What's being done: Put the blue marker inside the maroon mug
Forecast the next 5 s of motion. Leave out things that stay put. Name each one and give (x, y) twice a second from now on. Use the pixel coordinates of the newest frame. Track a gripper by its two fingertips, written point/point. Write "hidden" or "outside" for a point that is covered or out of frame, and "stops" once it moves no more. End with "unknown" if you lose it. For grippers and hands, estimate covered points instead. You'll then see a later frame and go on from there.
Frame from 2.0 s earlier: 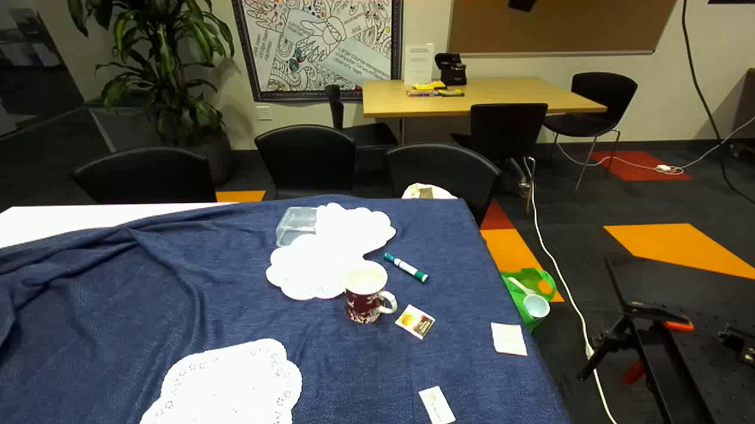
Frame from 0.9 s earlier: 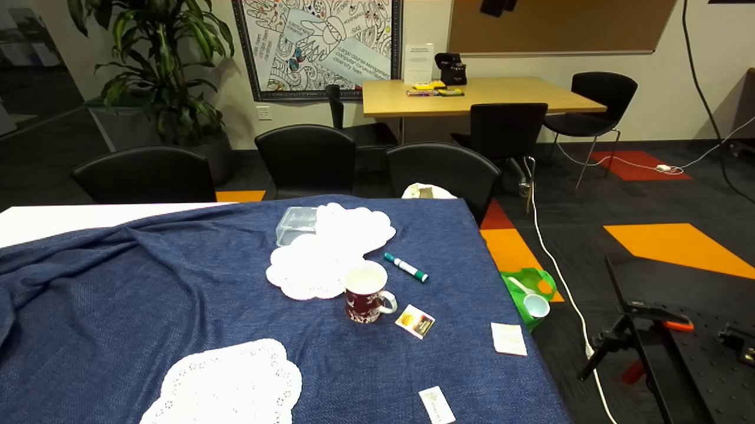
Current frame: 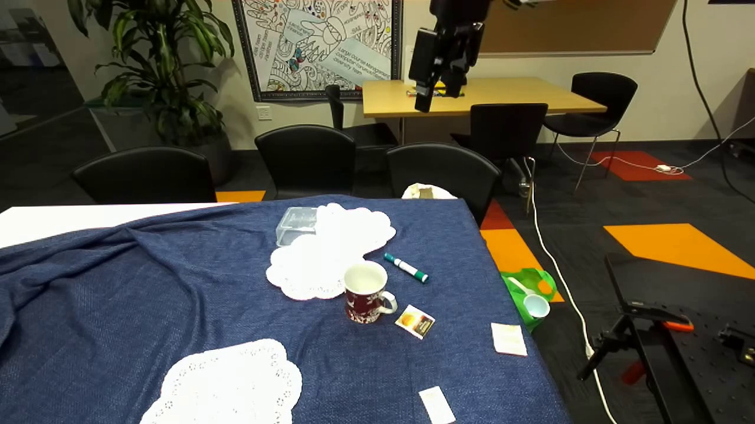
gripper: (449, 96)/(421, 109) (451, 135)/(425, 151) (452, 171)/(427, 189) (455, 180)/(431, 198) (444, 189)/(420, 208) (435, 209)/(412, 228) (430, 226)/(409, 246) (427, 237)/(407, 258) (425, 245)/(407, 263) (422, 252)/(410, 266) (420, 255)/(408, 270)

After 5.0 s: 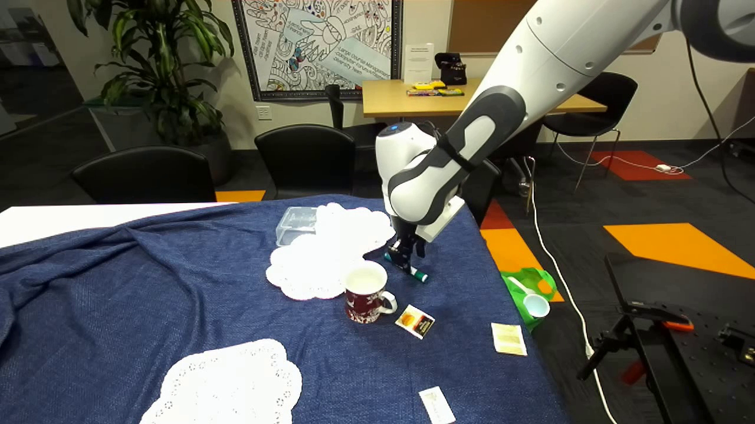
blue-green and white marker: (406, 267) (409, 265) (407, 258) (399, 230) (397, 204) (399, 181) (399, 187) (388, 202) (383, 210) (381, 217) (391, 223)
gripper: (420, 255)/(408, 270) (416, 264)/(412, 269) (414, 258)/(410, 263) (406, 229)/(402, 233) (400, 199)/(395, 204) (408, 181)/(403, 186) (407, 188)/(403, 192) (396, 202)/(394, 206) (390, 213)/(390, 217) (390, 218)/(391, 220) (397, 228)/(400, 230)

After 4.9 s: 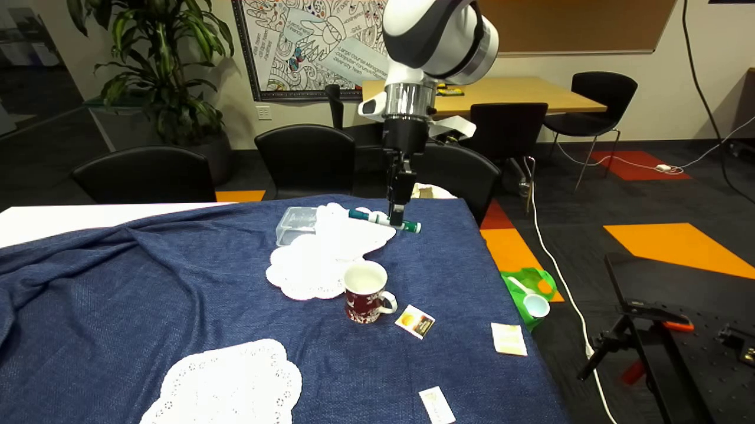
blue-green and white marker: (385, 220) (408, 229) (390, 223) (370, 215) (362, 209) (363, 215) (368, 225) (372, 236) (372, 248) (364, 256) (359, 268)
gripper: (392, 222)/(394, 224) (415, 235)/(420, 234) (399, 235)/(406, 232) (375, 224)/(382, 224) (369, 220)/(375, 220) (359, 215)/(365, 216) (365, 222)/(372, 225) (373, 241)/(379, 243) (375, 255)/(382, 258) (368, 264)/(374, 267) (358, 266)/(364, 269)

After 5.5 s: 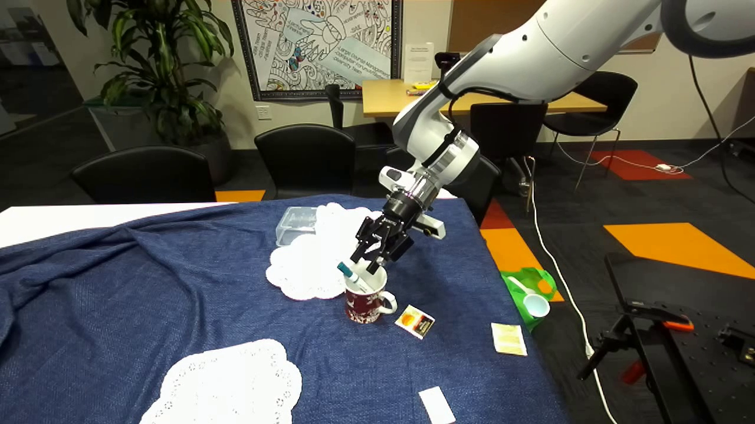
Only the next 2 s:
gripper: (355, 262)/(370, 272) (352, 253)/(377, 270) (351, 236)/(379, 254) (361, 204)/(396, 222) (370, 170)/(410, 189)

